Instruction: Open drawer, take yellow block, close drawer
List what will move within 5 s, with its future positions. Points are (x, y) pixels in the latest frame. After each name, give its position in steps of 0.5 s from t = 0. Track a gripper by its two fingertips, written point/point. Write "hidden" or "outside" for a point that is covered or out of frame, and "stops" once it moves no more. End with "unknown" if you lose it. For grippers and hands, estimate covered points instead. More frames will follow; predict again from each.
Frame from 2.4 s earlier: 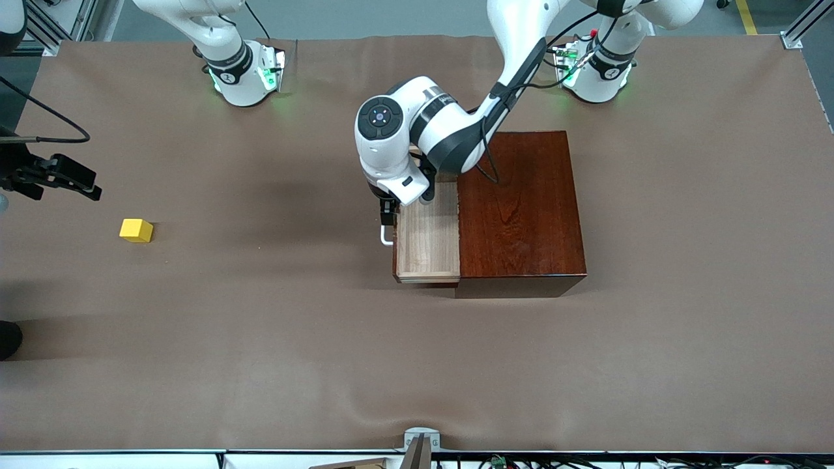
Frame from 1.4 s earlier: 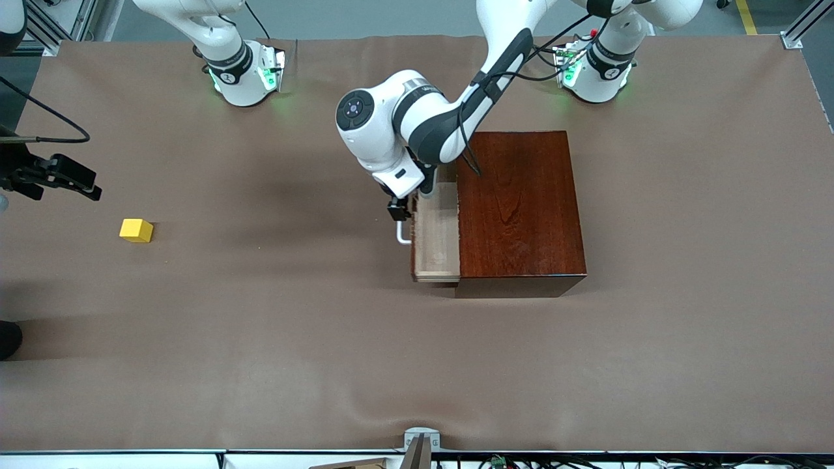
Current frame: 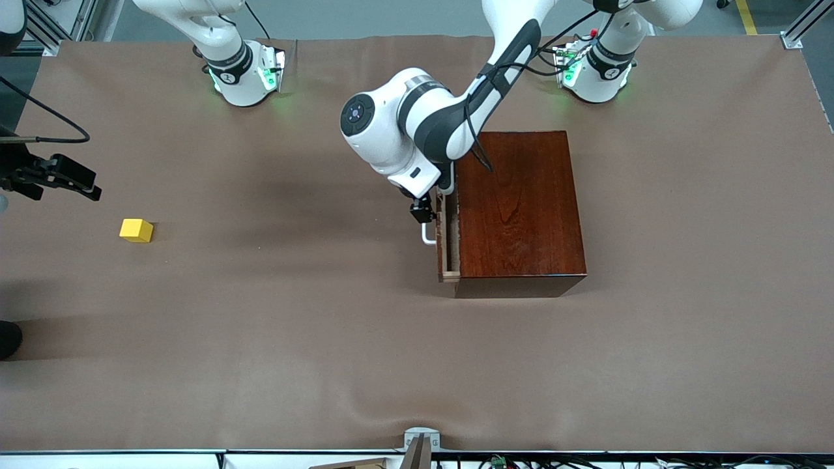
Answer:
wooden drawer with white handle: (494, 215) (503, 215) (512, 215) stops
robot's left gripper: (431, 216)/(431, 182) (446, 216)/(444, 182) (453, 216)/(450, 182) (453, 217)/(450, 182) (462, 229)/(455, 193) (516, 259)/(503, 217) (600, 291)/(586, 246) (650, 285)/(643, 238) (677, 259)/(682, 214) (715, 227)/(731, 188) (711, 210)/(738, 180)

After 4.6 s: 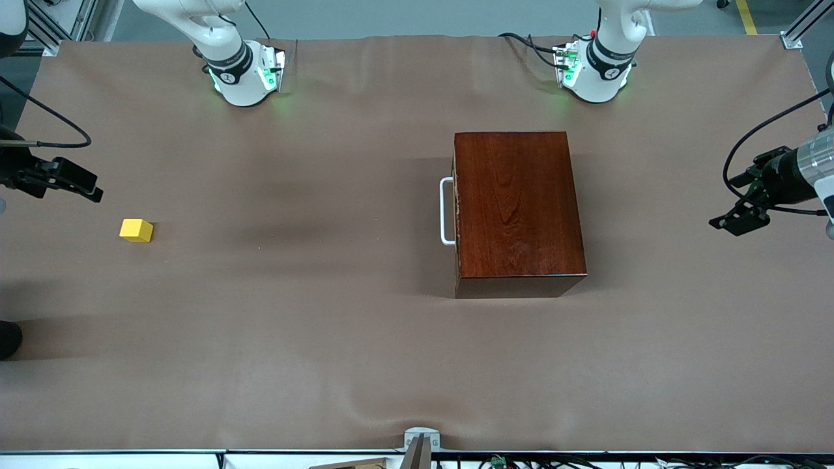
robot's left gripper: (714, 224)/(732, 186) (710, 209)/(738, 179) (694, 202)/(726, 176) (688, 192)/(726, 172) (693, 174)/(739, 165) (673, 166)/(728, 165) (681, 173)/(737, 177) (679, 169)/(734, 173) (686, 167)/(742, 170) (681, 180)/(736, 184) (680, 180)/(735, 184)

